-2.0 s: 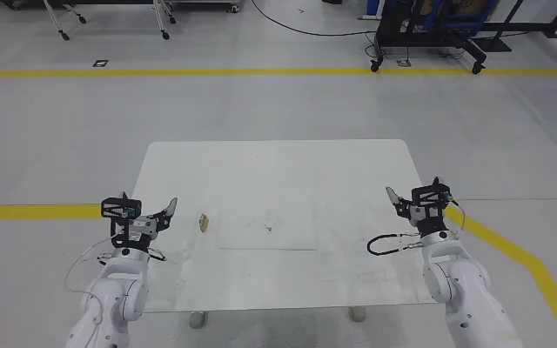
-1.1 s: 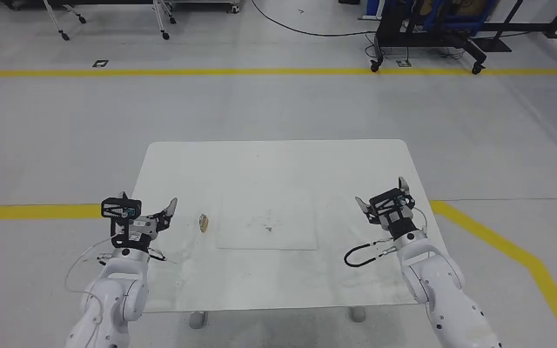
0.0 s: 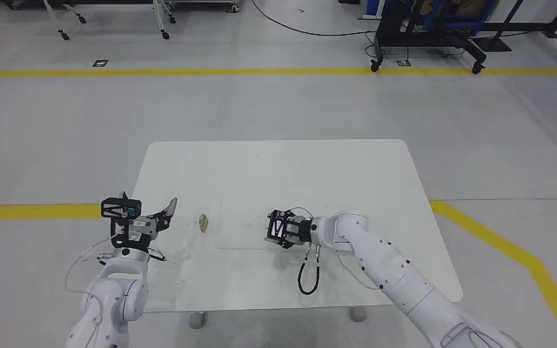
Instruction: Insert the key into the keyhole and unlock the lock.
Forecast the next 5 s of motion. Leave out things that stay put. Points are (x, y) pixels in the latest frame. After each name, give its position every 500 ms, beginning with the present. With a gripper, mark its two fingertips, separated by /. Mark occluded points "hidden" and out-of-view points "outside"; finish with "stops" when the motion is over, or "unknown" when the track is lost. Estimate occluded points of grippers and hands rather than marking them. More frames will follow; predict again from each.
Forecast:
small silver key: (269, 229) hidden (294, 202) (291, 200) (273, 199) (262, 199) (257, 199) (253, 199) (252, 204) (255, 213) (257, 220)
robot's left gripper: (121, 194)/(178, 199) (121, 194)/(178, 199) (121, 194)/(178, 199) (121, 194)/(178, 199) (201, 187)/(208, 187) (248, 202)/(247, 201) (254, 201)/(255, 201) (252, 199)/(254, 199) (249, 197)/(249, 197) (254, 211)/(254, 211) (257, 218)/(257, 218)
robot's right gripper: (265, 243)/(271, 215) (267, 227)/(267, 227) (282, 208)/(282, 208) (297, 197)/(297, 196) (288, 194)/(288, 193) (260, 194)/(260, 194) (256, 194)/(256, 194) (257, 195)/(257, 195) (260, 200)/(259, 197) (266, 219)/(264, 213) (261, 224)/(260, 220)

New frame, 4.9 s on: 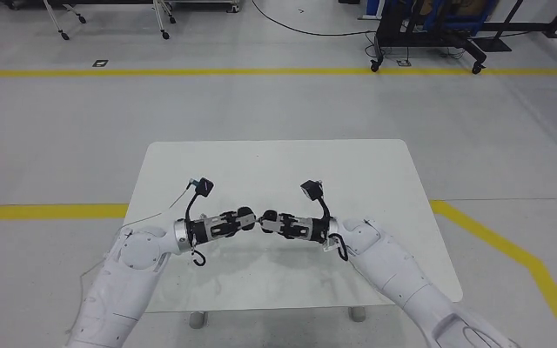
small silver key: (257, 220) (259, 219) (271, 210) (271, 210) (271, 210) (271, 210) (271, 210) (273, 200) (279, 192) (284, 186) (278, 186)
brass padlock: hidden hidden (204, 223) (204, 223) (204, 223) (204, 223) (204, 216) (222, 217) (239, 212) (252, 197) (249, 183)
robot's left gripper: (256, 216)/(256, 216) (257, 219)/(257, 219) (195, 185)/(223, 205) (171, 212)/(212, 234) (184, 211)/(212, 225) (202, 215)/(203, 215) (203, 206)/(203, 206) (213, 198)/(213, 198) (241, 206)/(241, 206) (259, 188)/(259, 187) (255, 184)/(255, 183)
robot's right gripper: (262, 224)/(261, 220) (258, 226)/(258, 226) (274, 210)/(274, 210) (273, 210)/(273, 210) (273, 210)/(273, 210) (273, 210)/(273, 210) (273, 210)/(273, 210) (273, 210)/(273, 210) (281, 190)/(281, 190) (287, 187)/(287, 187) (286, 184)/(286, 183)

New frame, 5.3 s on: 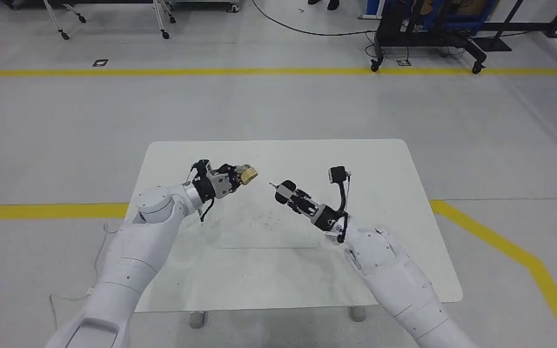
small silver key: (274, 185) (262, 184) (257, 184) (259, 181) (259, 182) (258, 182) (258, 183) stops
robot's right gripper: (277, 186)/(277, 186) (264, 185)/(264, 185) (259, 183)/(259, 184) (262, 181)/(262, 181) (258, 183)/(259, 183) (259, 183)/(259, 183) (257, 181)/(259, 184) (264, 184)/(269, 189) (253, 190)/(253, 190) stops

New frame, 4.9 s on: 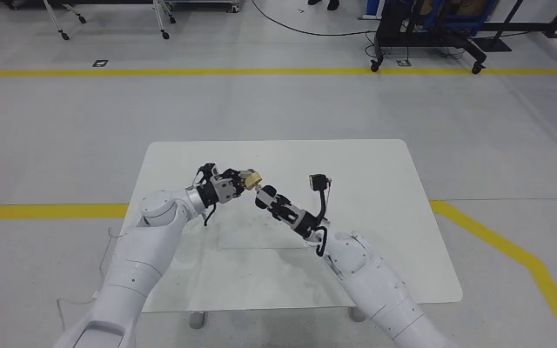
small silver key: (257, 186) (258, 189) (254, 183) (252, 179) (253, 180) (256, 181) (262, 179) (266, 180) (264, 196) (265, 212) (269, 223)
brass padlock: (252, 179) (253, 184) (249, 176) (245, 169) (246, 171) (250, 172) (254, 169) (258, 171) (259, 185) (262, 201) (267, 213)
robot's left gripper: (257, 172)/(256, 171) (262, 179)/(261, 178) (253, 165)/(253, 165) (250, 161)/(250, 161) (251, 162)/(251, 162) (251, 162)/(251, 162) (251, 162)/(251, 162) (250, 162)/(250, 162) (253, 168)/(253, 168) (271, 208)/(271, 208) (257, 208)/(277, 209)
robot's right gripper: (257, 191)/(257, 191) (257, 189)/(257, 189) (260, 192)/(263, 188) (264, 194)/(264, 194) (259, 183)/(255, 190) (255, 184)/(254, 185) (262, 181)/(261, 181) (270, 177)/(269, 177) (321, 162)/(277, 181) (336, 176)/(320, 179) (351, 169)/(324, 174)

